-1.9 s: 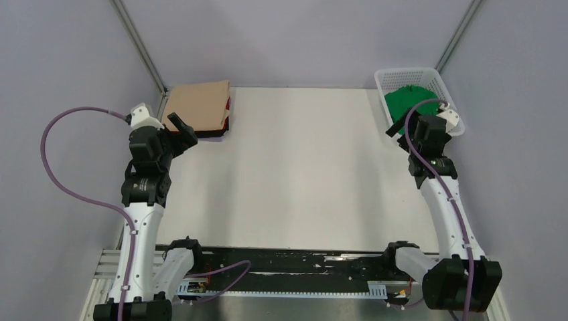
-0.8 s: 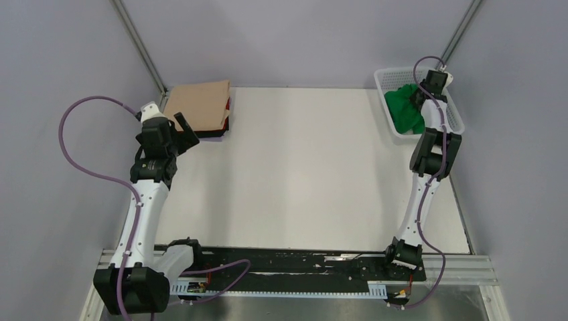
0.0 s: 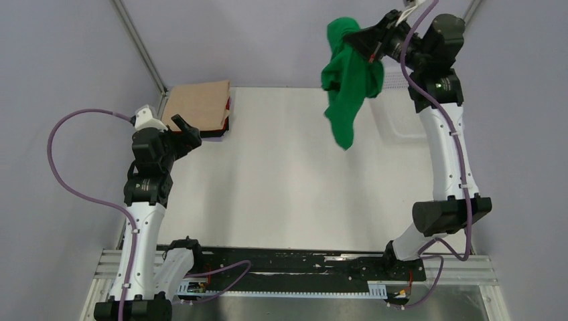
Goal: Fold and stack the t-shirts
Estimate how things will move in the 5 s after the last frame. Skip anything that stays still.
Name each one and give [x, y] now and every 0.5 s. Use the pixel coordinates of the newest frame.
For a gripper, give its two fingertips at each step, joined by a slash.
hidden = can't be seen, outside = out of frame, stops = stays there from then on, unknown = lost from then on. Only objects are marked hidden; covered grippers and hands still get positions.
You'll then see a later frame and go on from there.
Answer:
green t-shirt: [351, 77] [313, 160] [314, 167] [314, 167] [312, 162] [301, 143] [297, 132] [308, 169] [306, 167] [309, 168] [311, 169]
robot's left gripper: [173, 141]/[196, 129] [185, 145]/[206, 133] [238, 177]/[259, 173] [263, 200]/[278, 200] [276, 190]/[276, 190] [259, 121]/[259, 121] [199, 85]/[199, 85] [159, 94]/[159, 94] [216, 102]/[217, 101] [220, 124]/[241, 116] [232, 143]/[253, 136]
robot's right gripper: [349, 35]/[350, 34] [338, 118]/[356, 121] [345, 147]/[368, 155] [326, 199]/[349, 205] [333, 203]/[333, 204] [364, 143]/[364, 143] [415, 93]/[416, 93] [454, 98]/[455, 97] [379, 71]/[379, 71] [343, 94]/[367, 95] [343, 127]/[366, 133]

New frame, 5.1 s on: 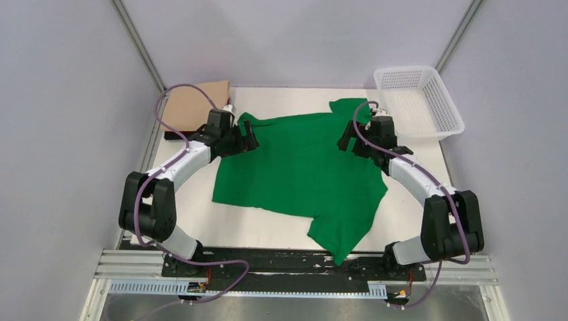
green t-shirt: [311, 169] [310, 173] [308, 187] [308, 187] [308, 183] [309, 170] [310, 166] stops
robot's left gripper: [238, 151]/[259, 145] [241, 182]/[260, 176] [236, 208]/[257, 202] [245, 160]/[265, 153] [247, 146]/[267, 138] [249, 131]/[267, 122] [248, 140]/[269, 133] [213, 208]/[236, 197] [218, 219]/[231, 210] [220, 215]/[226, 211] [226, 203]/[226, 203]
robot's right gripper: [339, 142]/[361, 149] [341, 176]/[363, 186] [353, 193]/[376, 208] [340, 140]/[361, 150] [342, 133]/[362, 143] [344, 110]/[363, 120] [343, 112]/[366, 120] [360, 141]/[383, 153] [361, 144]/[384, 155] [365, 151]/[389, 163] [350, 183]/[373, 192]

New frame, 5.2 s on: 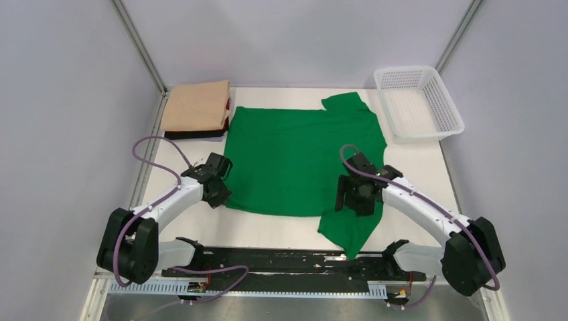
green t-shirt: [311, 165] [311, 165] [311, 165] [309, 159] [306, 151] [304, 145] stops
robot's left gripper: [224, 202]/[224, 202] [223, 200]/[223, 200] [220, 205]/[220, 205] [229, 195]/[229, 195] [227, 175]/[227, 175] [226, 161]/[226, 161] [224, 148]/[224, 148] [214, 147]/[232, 133] [221, 164]/[240, 151] [218, 164]/[238, 151] [225, 161]/[245, 149]
robot's right gripper: [338, 210]/[356, 214] [343, 244]/[349, 246] [348, 246]/[349, 246] [347, 200]/[348, 201] [352, 172]/[352, 172] [351, 153]/[352, 153] [351, 137]/[352, 137] [341, 125]/[365, 127] [327, 145]/[349, 150] [315, 134]/[336, 140] [306, 107]/[324, 115]

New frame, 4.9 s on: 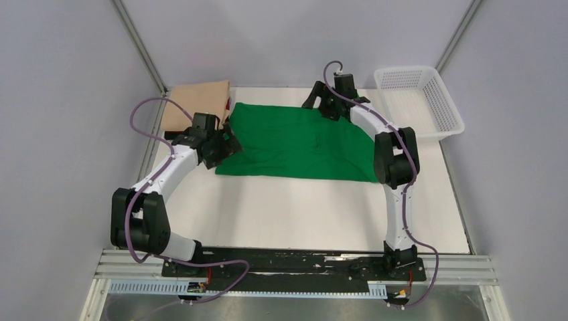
green t-shirt: [304, 141] [305, 152] [307, 164] [308, 174] [309, 180] stops
robot's left gripper: [223, 162]/[243, 150] [241, 160]/[261, 151] [239, 171]/[259, 163] [236, 210]/[258, 201] [228, 176]/[250, 166] [224, 142]/[243, 134] [227, 140]/[241, 136] [228, 143]/[238, 140] [234, 144]/[234, 144] stops
robot's right gripper: [304, 106]/[322, 114] [328, 147]/[349, 155] [338, 168]/[360, 178] [345, 197]/[368, 210] [355, 170]/[379, 183] [351, 151]/[375, 162] [352, 152]/[375, 162] [353, 152]/[376, 162] [353, 150]/[376, 160] [347, 118]/[366, 125] [347, 119]/[361, 121]

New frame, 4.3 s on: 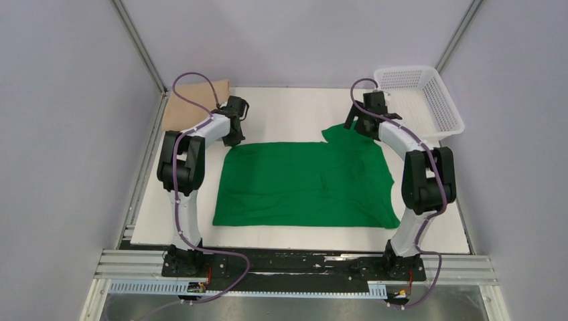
green t-shirt: [309, 181] [309, 181] [309, 181] [309, 181] [308, 188] [308, 194] [307, 197] [306, 198] stops
robot's left gripper: [233, 145]/[233, 145] [232, 144]/[232, 144] [233, 146]/[233, 146] [234, 144]/[234, 144] [230, 154]/[230, 154] [226, 165]/[226, 165] [217, 185]/[230, 182] [231, 168]/[254, 162] [239, 185]/[260, 179] [236, 185]/[257, 178] [234, 185]/[256, 179]
robot's right gripper: [350, 127]/[371, 135] [345, 117]/[362, 121] [353, 121]/[357, 122] [357, 124]/[357, 124] [368, 142]/[368, 142] [378, 164]/[379, 164] [373, 195]/[381, 199] [343, 173]/[366, 185] [331, 175]/[350, 184] [322, 214]/[342, 222] [331, 171]/[353, 178]

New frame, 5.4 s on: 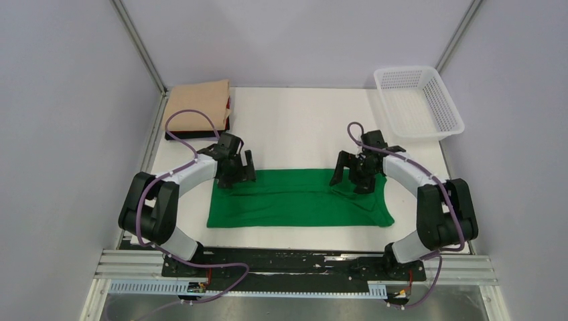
green t-shirt: [300, 198] [299, 198] [299, 199] [295, 182] [293, 169] [294, 163] [296, 157] [296, 157] [296, 161] [296, 165] [298, 150]
robot's left gripper: [232, 186]/[254, 180] [228, 185]/[251, 179] [231, 183]/[254, 178] [242, 203]/[264, 200] [283, 213]/[302, 213] [283, 204]/[304, 208] [246, 212]/[266, 212] [254, 219]/[266, 219] [264, 219]/[264, 219] [262, 229]/[262, 229] [274, 199]/[274, 199]
robot's right gripper: [330, 184]/[352, 192] [313, 224]/[335, 224] [332, 199]/[353, 212] [331, 158]/[352, 171] [303, 106]/[320, 112] [304, 98]/[323, 101] [318, 163]/[337, 170] [318, 217]/[332, 221] [317, 225]/[318, 226] [319, 235]/[320, 235] [313, 205]/[314, 205]

